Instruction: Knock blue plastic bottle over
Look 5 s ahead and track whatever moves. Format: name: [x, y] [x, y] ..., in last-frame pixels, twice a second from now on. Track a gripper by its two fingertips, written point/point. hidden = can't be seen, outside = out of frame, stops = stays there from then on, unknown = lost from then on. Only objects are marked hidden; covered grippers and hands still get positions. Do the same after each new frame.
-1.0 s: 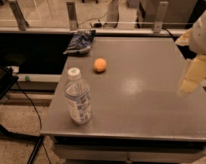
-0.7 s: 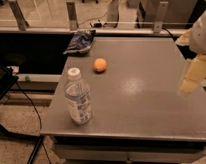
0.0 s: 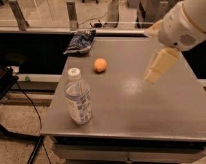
clear plastic bottle with blue label: [78, 97] [78, 97] [78, 97] [78, 97] [78, 97] [78, 97] [78, 97] [78, 97] [78, 96] [80, 89] [82, 76]
robot gripper with yellow fingers: [148, 82]/[145, 33] [114, 80]/[116, 32] [111, 81]/[113, 35] [108, 102]/[109, 57] [93, 120]/[97, 70] [76, 126]/[89, 70] [71, 125]/[84, 71] [65, 123]/[78, 74] [61, 118]/[73, 77] [66, 104]/[74, 79] [70, 91]/[77, 67]

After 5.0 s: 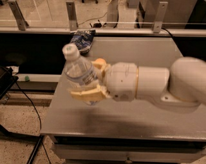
clear plastic bottle with blue label: [82, 76] [82, 47] [85, 39] [103, 48] [123, 61] [140, 85] [141, 104] [133, 105] [131, 103] stops
robot gripper with yellow fingers: [70, 91]/[77, 67] [69, 64]/[77, 39] [74, 59]/[80, 32] [95, 64]/[98, 40] [118, 73]/[118, 49] [138, 100]/[134, 74] [139, 120]/[134, 93] [131, 123]/[127, 94] [132, 129]/[127, 89] [137, 131]/[128, 84] [145, 124]/[135, 81]

